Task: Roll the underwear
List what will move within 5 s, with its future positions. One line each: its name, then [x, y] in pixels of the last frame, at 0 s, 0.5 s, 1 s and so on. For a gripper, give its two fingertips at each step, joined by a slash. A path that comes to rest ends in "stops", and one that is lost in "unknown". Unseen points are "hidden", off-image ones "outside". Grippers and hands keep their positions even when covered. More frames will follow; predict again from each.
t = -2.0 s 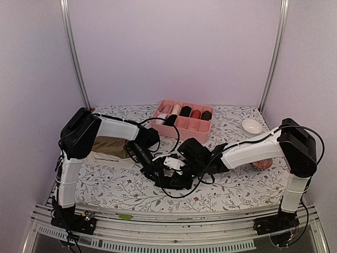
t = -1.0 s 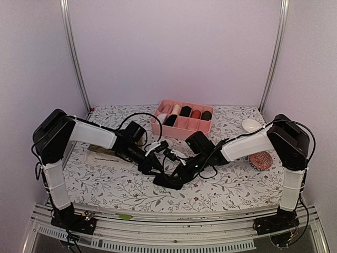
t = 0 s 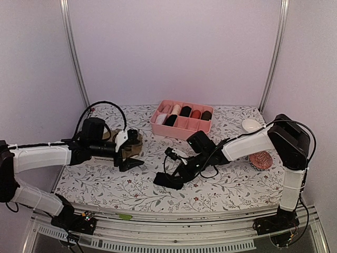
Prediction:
rolled black underwear: [168, 181] [168, 181] [168, 181] [168, 181] [169, 180] [170, 180] [168, 178] [170, 126] [174, 102] [180, 115] [178, 117]
robot's left gripper: [140, 143]/[144, 163] [154, 181]/[150, 198] [167, 178]/[163, 192] [171, 173]/[169, 186] [171, 175]/[169, 183] [173, 176]/[170, 183] [168, 182]/[165, 188] [166, 122]/[167, 125] [171, 102]/[175, 104] [179, 117]/[183, 119] [172, 103]/[176, 105]
robot's right gripper: [171, 181]/[172, 179] [171, 181]/[172, 180] [171, 180]/[172, 179] [172, 179]/[172, 178] [173, 177]/[173, 177] [182, 166]/[184, 165] [192, 160]/[199, 158] [197, 140]/[210, 140] [204, 131]/[219, 133] [206, 127]/[221, 130] [205, 128]/[220, 131]

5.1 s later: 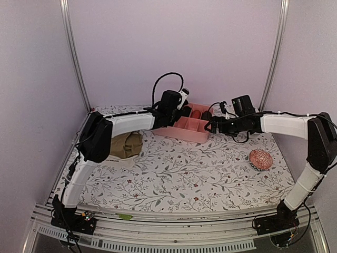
rolled black underwear: [177, 116] [182, 124] [179, 122] [169, 128] [163, 130] [162, 131] [161, 131] [161, 132] stops
pink divided organizer box: [182, 120] [182, 121] [181, 122] [172, 128] [167, 134] stops
robot's left gripper: [173, 103]/[177, 106] [182, 120]/[185, 123] [175, 122]/[178, 123] [162, 131]/[165, 133] [156, 127]/[160, 129] [154, 129]/[157, 131] [155, 130]/[158, 132] [156, 129]/[159, 131] [157, 129]/[160, 131] [157, 130]/[160, 133] [162, 133]/[165, 136]
robot's right gripper: [205, 128]/[220, 131] [205, 128]/[220, 131] [205, 129]/[220, 132] [203, 129]/[217, 133] [192, 123]/[200, 126] [172, 124]/[174, 125] [167, 132]/[168, 132] [167, 130]/[169, 131] [176, 116]/[178, 117] [179, 119]/[181, 120] [181, 122]/[183, 123]

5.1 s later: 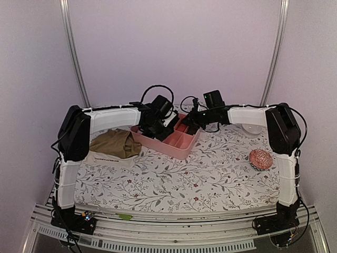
rolled black underwear: [162, 134] [162, 134] [163, 133] [163, 133] [163, 133] [165, 132] [167, 130] stops
pink divided organizer box: [167, 134] [167, 134] [167, 132] [167, 132] [167, 132] [169, 130] [171, 128] stops
tan underwear with cream waistband: [114, 148] [114, 148] [114, 148] [114, 148] [114, 148] [114, 148] [114, 148] [114, 148] [115, 150] [138, 166] [150, 173]
robot's left gripper: [161, 133]/[165, 135] [160, 135]/[164, 137] [162, 133]/[168, 136] [157, 128]/[165, 132] [160, 128]/[163, 130] [168, 124]/[172, 127] [152, 101]/[162, 109] [121, 144]/[126, 150] [131, 160]/[133, 163] [177, 180]/[177, 185] [146, 146]/[148, 152]
robot's right gripper: [182, 121]/[184, 122] [183, 119]/[185, 121] [186, 119]/[188, 120] [187, 117]/[189, 119] [188, 119]/[190, 121] [189, 118]/[193, 121] [195, 99]/[207, 106] [195, 114]/[203, 122] [175, 144]/[184, 149] [191, 143]/[200, 150] [180, 168]/[188, 170]

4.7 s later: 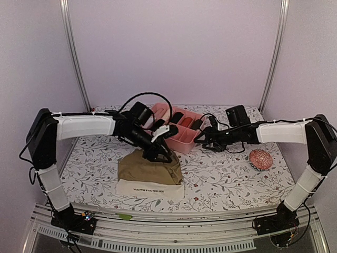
tan underwear with cream waistband: [150, 173] [151, 173] [153, 173] [160, 171] [163, 170] [175, 166] [174, 182] [172, 191] [172, 191] [172, 191] [158, 186]
robot's left gripper: [171, 155]/[171, 162] [136, 163]/[137, 168] [131, 163]/[132, 167] [129, 187]/[127, 194] [144, 197]/[141, 202] [143, 178]/[143, 178] [131, 155]/[131, 156] [118, 149]/[121, 152] [130, 165]/[135, 165] [134, 175]/[141, 175] [129, 166]/[129, 166]
robot's right gripper: [194, 141]/[202, 147] [176, 185]/[185, 186] [186, 178]/[187, 178] [197, 168]/[197, 168] [196, 168]/[196, 168] [197, 146]/[198, 146] [193, 130]/[196, 137] [203, 142]/[211, 148] [204, 163]/[210, 165] stops

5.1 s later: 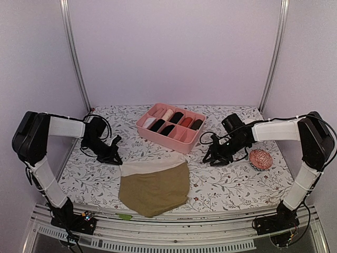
tan underwear with cream waistband: [155, 184] [152, 184] [152, 184] [152, 184] [152, 184] [152, 184] [152, 186] [151, 189] [152, 192] stops
robot's left gripper: [122, 164]/[122, 164] [121, 167]/[121, 167] [123, 168]/[123, 168] [127, 171]/[127, 171] stops
robot's right gripper: [203, 161]/[210, 164] [193, 163]/[199, 166] [184, 165]/[185, 166] [193, 165]/[197, 168] [176, 159]/[182, 163] [192, 179]/[193, 179] [182, 167]/[190, 169] [180, 184]/[184, 184] [190, 175]/[194, 176] [181, 170]/[187, 171] [187, 173]/[188, 173]

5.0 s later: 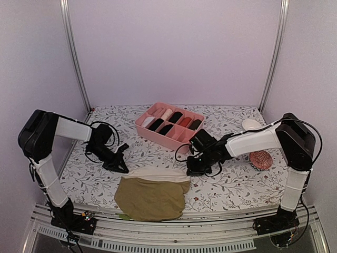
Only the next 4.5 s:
rolled black underwear: [165, 130] [165, 130] [165, 130] [165, 130] [164, 129] [163, 127] [166, 123] stops
pink divided organizer box: [170, 127] [170, 127] [170, 127] [170, 127] [168, 127] [167, 124] [168, 120] stops
tan underwear with cream waistband: [153, 192] [167, 154] [170, 143] [168, 167] [168, 174] stops
robot's left gripper: [127, 172]/[128, 172] [131, 117]/[131, 117] [122, 166]/[116, 184] [133, 145]/[133, 158] [134, 131]/[139, 135] [134, 135]/[138, 139] [135, 137]/[139, 141] [135, 149]/[137, 155] [133, 152]/[135, 158] [131, 151]/[133, 158]
robot's right gripper: [188, 173]/[188, 173] [196, 116]/[196, 116] [201, 170]/[211, 168] [195, 160]/[206, 161] [177, 141]/[184, 144] [169, 147]/[175, 149] [181, 139]/[187, 142] [198, 158]/[203, 161] [197, 188]/[205, 191] [196, 193]/[200, 194]

